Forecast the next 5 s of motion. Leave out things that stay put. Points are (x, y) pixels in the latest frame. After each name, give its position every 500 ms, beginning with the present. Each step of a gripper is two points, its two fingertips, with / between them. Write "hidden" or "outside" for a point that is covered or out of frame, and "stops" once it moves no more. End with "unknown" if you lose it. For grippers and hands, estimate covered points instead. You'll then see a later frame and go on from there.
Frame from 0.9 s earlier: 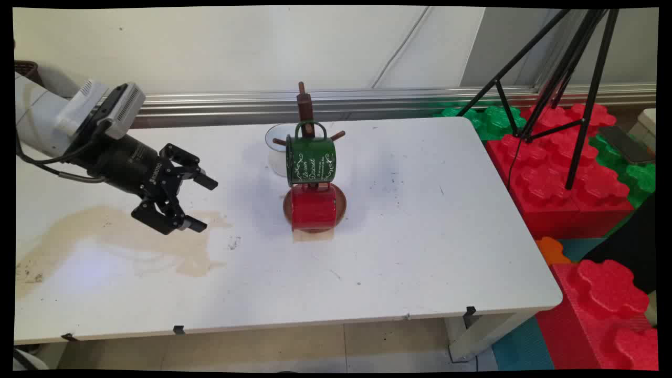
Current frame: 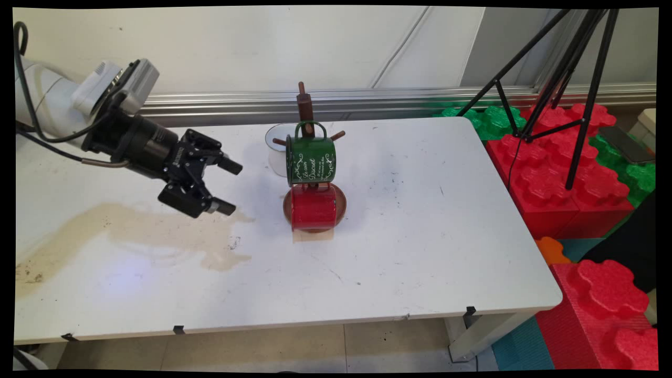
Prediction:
black two-finger gripper: (240, 170)/(233, 210) (259, 158)/(255, 196) (274, 151)/(274, 187) (286, 151)/(287, 184) (294, 156)/(294, 185) (299, 157)/(301, 184) (305, 170)/(307, 178) stops

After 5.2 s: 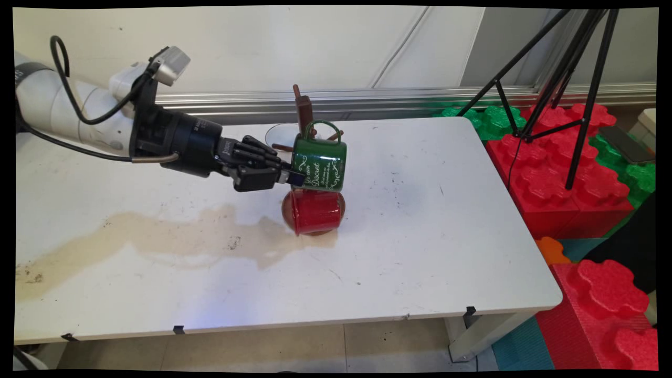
green mug with white lettering: (319, 162) (308, 168) (298, 175) (277, 180) (249, 185) (225, 180) (214, 178) (212, 182) (211, 187) stops
black two-finger gripper: (303, 174)/(304, 180) (291, 181)/(291, 186) (279, 188)/(278, 193) (257, 192)/(255, 198) (228, 196)/(225, 201) (204, 190)/(201, 195) (197, 186)/(194, 191) (197, 188)/(194, 193) (197, 191)/(195, 196) stops

